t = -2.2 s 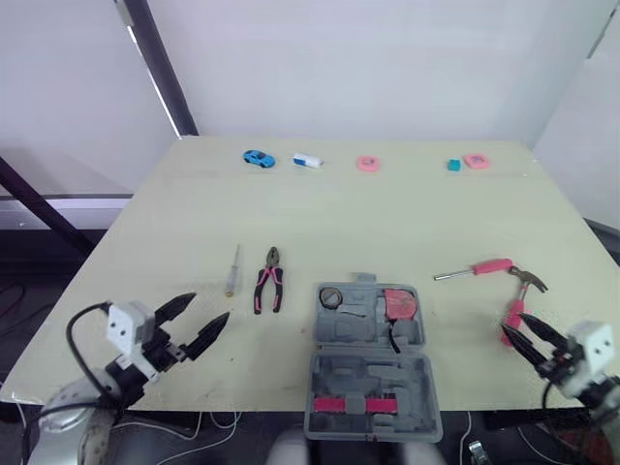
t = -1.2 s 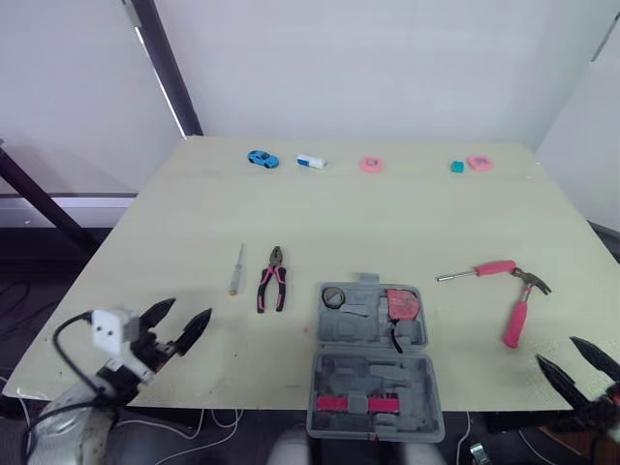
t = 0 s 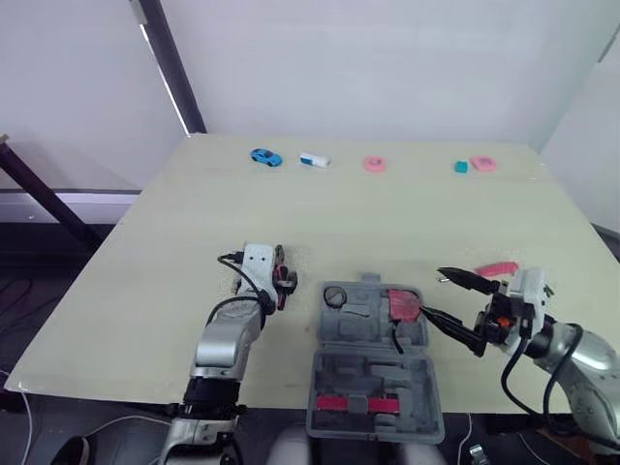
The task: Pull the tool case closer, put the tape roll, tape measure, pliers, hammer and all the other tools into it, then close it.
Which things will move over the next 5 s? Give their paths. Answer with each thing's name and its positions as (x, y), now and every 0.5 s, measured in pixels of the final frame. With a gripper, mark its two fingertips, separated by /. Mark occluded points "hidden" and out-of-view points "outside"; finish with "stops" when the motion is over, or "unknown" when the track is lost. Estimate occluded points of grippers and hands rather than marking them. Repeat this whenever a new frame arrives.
pink and black pliers: (276, 278) (277, 277) (276, 277) (270, 279) (272, 273) (316, 278) (357, 287) (365, 289) (365, 293) (366, 302) (367, 312)
left gripper: (265, 278)/(289, 279) (268, 277)/(288, 278) (268, 275)/(285, 276) (263, 274)/(279, 276) (270, 264)/(284, 271) (321, 268)/(328, 284) (364, 277)/(367, 299) (373, 279)/(377, 302) (371, 282)/(375, 308) (341, 285)/(343, 319) (304, 287)/(304, 330)
right gripper: (419, 307)/(437, 269) (416, 312)/(431, 272) (415, 314)/(430, 273) (411, 318)/(426, 276) (413, 323)/(427, 280) (402, 319)/(413, 273) (385, 314)/(392, 269) (378, 312)/(382, 278) (379, 307)/(381, 286) (379, 311)/(381, 295) (380, 317)/(381, 304)

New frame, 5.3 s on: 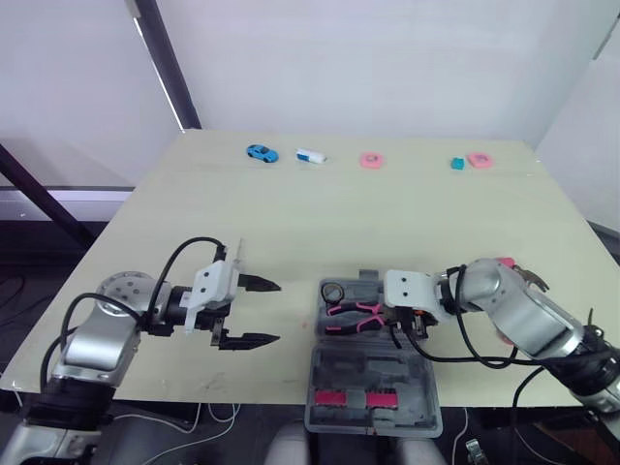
pink and black pliers: (368, 318) (356, 320) (357, 324) stops
left gripper: (282, 289)/(281, 337) (283, 286)/(283, 335) (284, 287)/(284, 336) (287, 285)/(287, 335) (288, 288)/(289, 338) (288, 294)/(290, 344) (285, 285)/(294, 331) (218, 278)/(245, 303) (154, 310)/(191, 323) (180, 308)/(210, 325) (244, 325)/(250, 332)
right gripper: (381, 321)/(381, 310) (370, 325)/(370, 314) (374, 343)/(372, 310) (360, 319)/(360, 307) (354, 313)/(354, 309) (354, 319)/(354, 315) (361, 314)/(361, 310) (470, 316)/(472, 312) (561, 359)/(596, 361) (526, 355)/(560, 335) (467, 349)/(487, 319)

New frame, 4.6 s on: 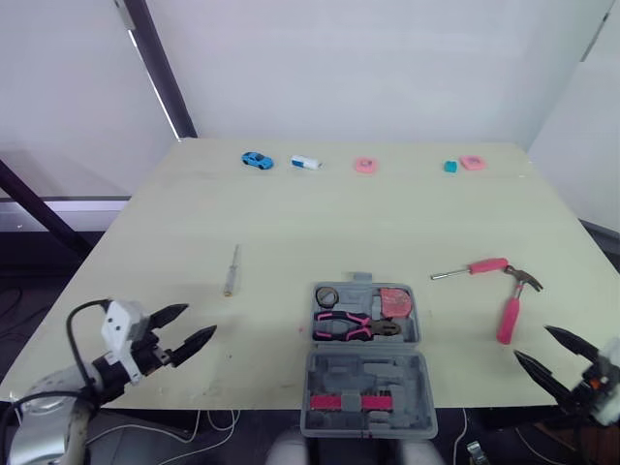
pink and black pliers: (356, 326) (356, 326) (356, 326) (356, 326) (356, 325) (355, 325) (354, 320) (353, 310) (352, 300) (352, 291) (349, 291)
grey tool case: (367, 357) (368, 357) (367, 356) (367, 356) (367, 356) (366, 355) (363, 349) (363, 338) (363, 327) (362, 316) (362, 315)
black tape roll: (326, 296) (327, 296) (327, 296) (327, 296) (327, 295) (325, 295) (325, 291) (325, 282) (325, 274) (325, 265) (322, 266)
pink tape measure: (395, 302) (396, 302) (395, 302) (395, 302) (396, 302) (393, 301) (392, 297) (391, 288) (389, 279) (387, 269) (385, 269)
left gripper: (189, 305)/(217, 325) (258, 330)/(259, 333) (276, 338)/(276, 341) (294, 346)/(294, 349) (305, 347)/(305, 351) (316, 343)/(316, 346) (316, 336)/(316, 339) (316, 326)/(316, 329) (317, 317)/(317, 320) (318, 307)/(318, 310) (316, 308)/(316, 311)
right gripper: (513, 351)/(544, 325) (455, 349)/(473, 317) (437, 349)/(447, 329) (419, 350)/(422, 342) (413, 350)/(413, 347) (411, 348)/(411, 345) (409, 343)/(409, 340) (407, 332)/(407, 329) (405, 320)/(405, 317) (403, 309)/(403, 306) (401, 307)/(401, 305)

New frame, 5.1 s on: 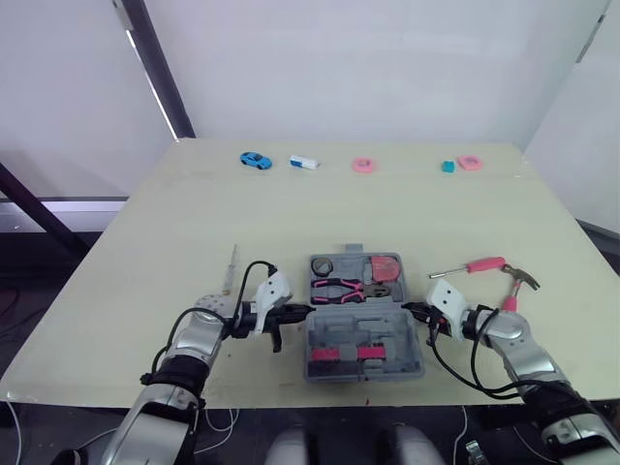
left gripper: (316, 308)/(316, 311) (316, 308)/(316, 311) (317, 309)/(317, 312) (316, 310)/(316, 312) (316, 310)/(316, 313) (315, 309)/(315, 312) (315, 309)/(315, 312) (280, 298)/(281, 301) (212, 298)/(225, 303) (135, 330)/(177, 331) (169, 294)/(208, 296)
right gripper: (401, 307)/(401, 304) (400, 307)/(400, 304) (402, 308)/(402, 305) (403, 311)/(403, 308) (403, 313)/(403, 310) (402, 312)/(402, 309) (401, 311)/(401, 308) (440, 309)/(442, 306) (508, 325)/(517, 320) (582, 359)/(618, 357) (527, 344)/(558, 324)

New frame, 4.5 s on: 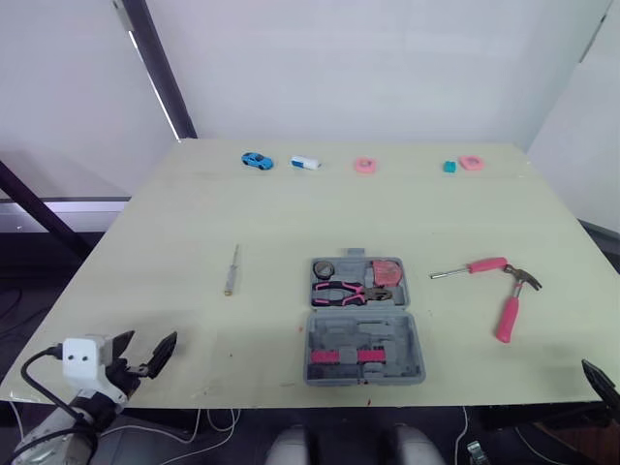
clear tester screwdriver: (232, 271) (232, 271) (235, 270) (235, 270) (233, 270) (229, 274) (238, 280) (299, 293) (340, 307) (351, 315) (357, 317)
left gripper: (135, 330)/(177, 331) (169, 294)/(208, 296) (209, 276)/(240, 274) (224, 272)/(238, 271) (227, 272)/(234, 272) (227, 275)/(233, 276) (239, 279)/(245, 282) (299, 292)/(303, 297) (339, 307)/(340, 312) (350, 315)/(351, 320) (357, 316)/(357, 322)
right gripper: (582, 359)/(618, 357) (527, 344)/(558, 324) (479, 322)/(501, 288) (456, 314)/(474, 275) (438, 326)/(447, 278) (432, 329)/(438, 279) (431, 330)/(436, 280) (437, 331)/(442, 283) (444, 332)/(452, 286) (447, 332)/(458, 287) (446, 334)/(457, 288)

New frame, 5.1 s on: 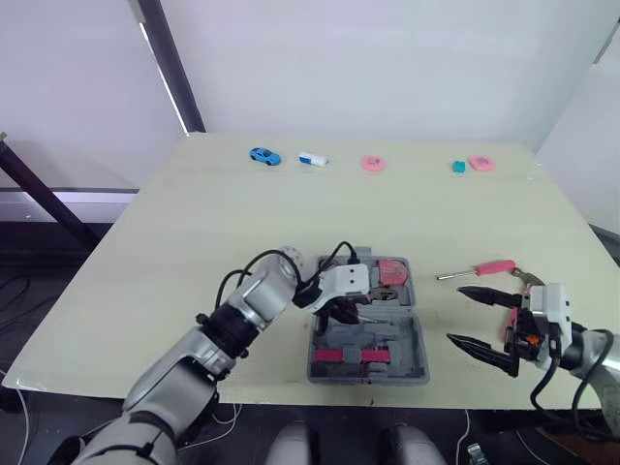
left gripper: (357, 317)/(358, 323) (360, 312)/(360, 330) (362, 307)/(362, 337) (358, 283)/(358, 313) (356, 290)/(357, 303) (359, 312)/(359, 316) (356, 316)/(356, 320) (297, 281)/(301, 287) (244, 281)/(259, 292) (195, 292)/(223, 309) (241, 264)/(264, 296)
right gripper: (446, 334)/(456, 289) (445, 335)/(456, 290) (444, 335)/(456, 291) (443, 336)/(456, 292) (443, 337)/(455, 293) (444, 338)/(457, 294) (451, 333)/(466, 294) (485, 335)/(511, 307) (520, 347)/(551, 326) (553, 361)/(589, 346) (526, 318)/(564, 312)

